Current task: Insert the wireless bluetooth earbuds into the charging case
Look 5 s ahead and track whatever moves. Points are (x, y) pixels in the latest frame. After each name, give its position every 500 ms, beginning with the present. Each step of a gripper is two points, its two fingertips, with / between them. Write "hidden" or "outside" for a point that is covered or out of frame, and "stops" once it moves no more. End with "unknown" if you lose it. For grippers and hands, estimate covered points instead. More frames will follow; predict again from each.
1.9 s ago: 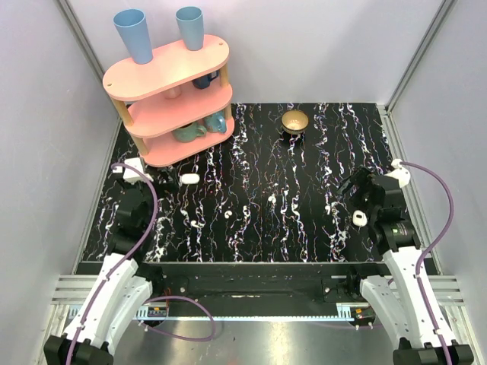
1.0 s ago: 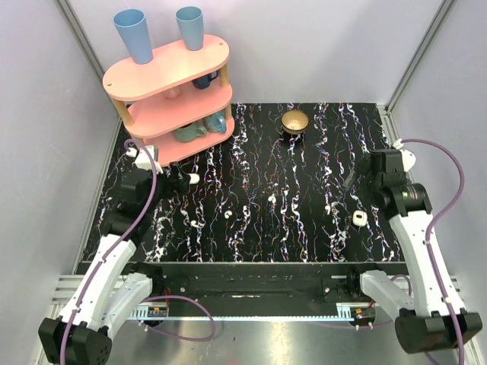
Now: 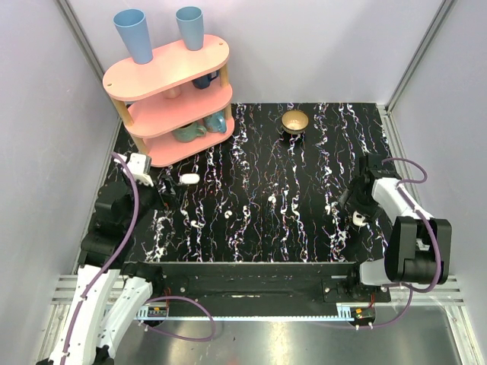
white earbud charging case: (360, 218) (360, 218) (357, 218) (356, 216) (356, 215) (355, 215) (353, 214) (351, 212) hidden hidden hidden
left gripper: (181, 185)/(176, 207) (185, 187)/(179, 208) (185, 187)/(179, 208) (186, 187)/(179, 208) (185, 188)/(178, 209) (185, 188)/(178, 209) (186, 188)/(179, 209) (188, 187)/(180, 207) (196, 187)/(186, 205) (208, 188)/(201, 199) (226, 192)/(220, 198)
right gripper: (339, 205)/(366, 221) (343, 207)/(370, 221) (344, 210)/(367, 222) (346, 211)/(364, 220) (348, 210)/(364, 219) (348, 210)/(363, 218) (347, 209)/(361, 218) (340, 203)/(351, 211) (306, 178)/(310, 186) (275, 191)/(280, 199) (254, 199)/(257, 207)

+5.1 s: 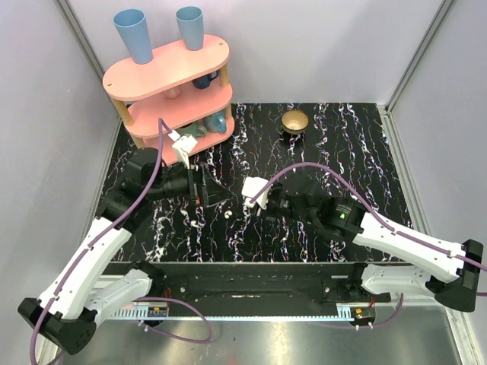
left gripper: (232, 194)/(227, 199) (243, 192)/(240, 199) (250, 192)/(248, 200) (254, 193)/(252, 201) (255, 194)/(253, 201) (251, 192)/(249, 198) (228, 182)/(226, 188) (222, 177)/(223, 184) (225, 179)/(225, 185) stops
right gripper: (250, 200)/(252, 208) (249, 200)/(251, 208) (248, 199)/(251, 207) (249, 198)/(251, 206) (250, 198)/(252, 206) (249, 197)/(255, 210) (247, 190)/(265, 211) (237, 167)/(246, 176) (224, 170)/(233, 183) stops

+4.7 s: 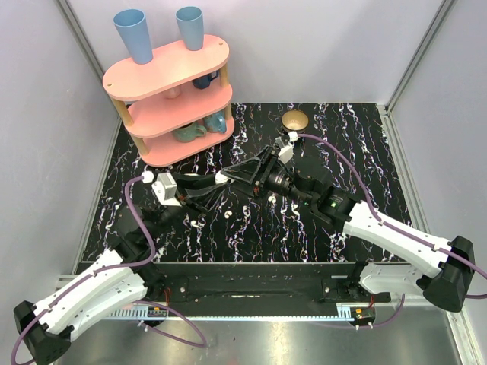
white earbud charging case: (224, 178) (224, 177) (226, 181) (227, 185) (230, 190) (231, 195) (224, 192) (218, 190) stops
left gripper: (225, 179)/(226, 186) (226, 179)/(228, 185) (226, 183)/(228, 190) (226, 187)/(228, 195) (230, 193)/(232, 201) (231, 198)/(234, 205) (226, 196)/(228, 203) (221, 194)/(224, 201) stops
right gripper: (221, 171)/(230, 182) (222, 171)/(231, 182) (228, 178)/(230, 188) (233, 185)/(230, 195) (234, 187)/(233, 194) (231, 189)/(234, 194) (265, 175)/(272, 188) (300, 166)/(309, 183) (317, 184)/(325, 192) (313, 196)/(329, 200) (314, 201)/(331, 204)

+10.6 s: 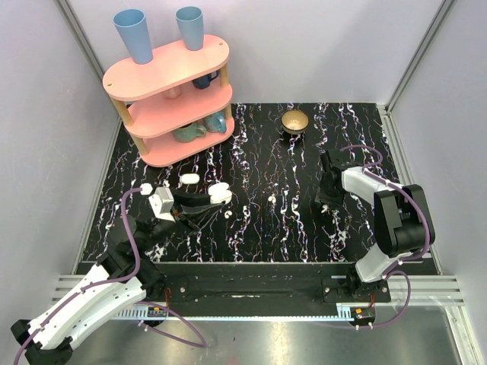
right gripper: (319, 205)/(327, 207) (320, 205)/(327, 207) (321, 205)/(326, 207) (327, 189)/(331, 192) (314, 170)/(317, 174) (281, 174)/(283, 178) (251, 178)/(253, 182) (233, 183)/(235, 186) (227, 184)/(229, 187) stops

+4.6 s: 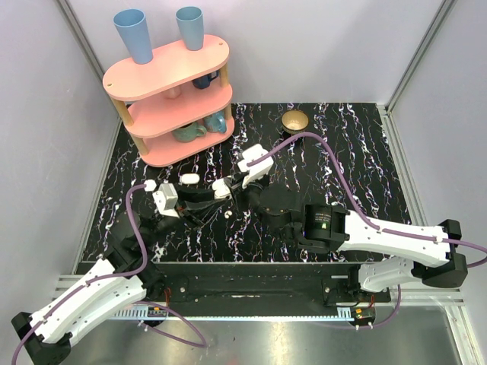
white earbud charging case: (223, 189) (224, 189) (225, 190) (225, 191) (226, 191) (224, 189) (222, 187) (220, 186) (217, 184) stops
left gripper: (224, 192)/(228, 199) (226, 193)/(228, 200) (227, 194)/(229, 201) (227, 195)/(229, 202) (227, 195)/(229, 202) (225, 193)/(228, 200) (223, 191)/(226, 197) (222, 190)/(225, 196) (219, 188)/(222, 195) stops
right gripper: (226, 184)/(228, 188) (227, 185)/(229, 189) (228, 188)/(231, 191) (229, 190)/(232, 193) (230, 192)/(232, 195) (228, 190)/(231, 195) (227, 187)/(234, 198) (231, 182)/(246, 209) (230, 180)/(238, 194) (224, 182)/(228, 188) (216, 184)/(220, 189)

